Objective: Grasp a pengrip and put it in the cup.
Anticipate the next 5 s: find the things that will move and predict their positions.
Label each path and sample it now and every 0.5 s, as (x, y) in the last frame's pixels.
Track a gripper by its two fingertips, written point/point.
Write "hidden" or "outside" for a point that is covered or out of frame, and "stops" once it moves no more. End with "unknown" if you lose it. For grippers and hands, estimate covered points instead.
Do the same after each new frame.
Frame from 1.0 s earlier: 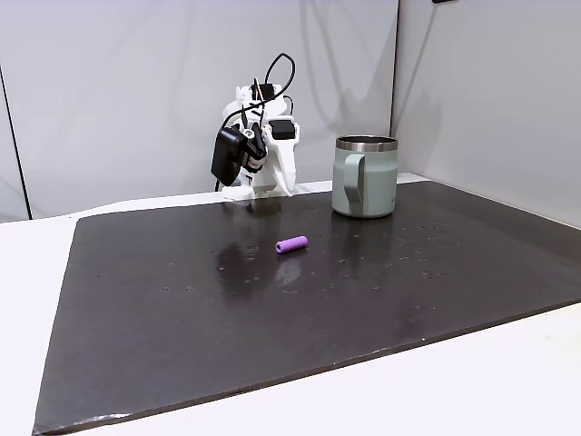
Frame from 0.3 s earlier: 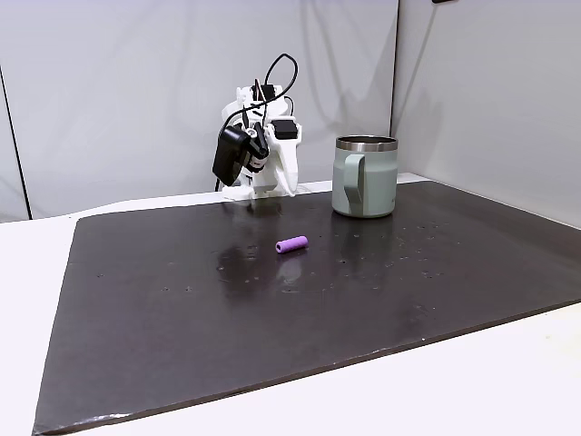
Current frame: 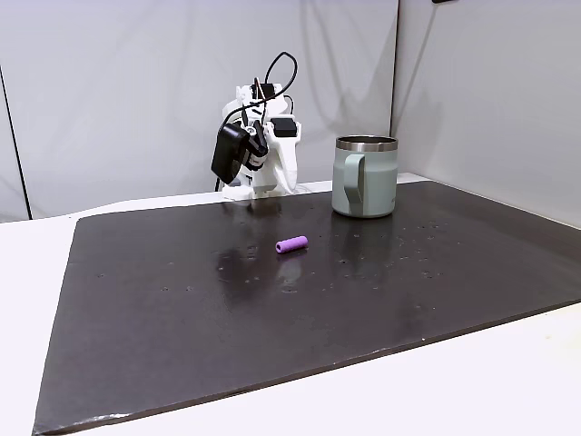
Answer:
purple pen grip: (291, 244) (291, 244) (291, 244) (291, 244) (291, 244) (291, 244) (290, 242) (289, 223) (306, 173) (332, 132) (349, 122)
white robot gripper: (293, 190)/(291, 193) (285, 189)/(282, 192) (272, 215)/(271, 213) (281, 226)/(277, 221) (289, 236)/(284, 229) (297, 246)/(290, 238) (296, 246)/(291, 239) (295, 225)/(293, 222) (312, 175)/(309, 172) (338, 133)/(333, 131) (356, 123)/(350, 122)

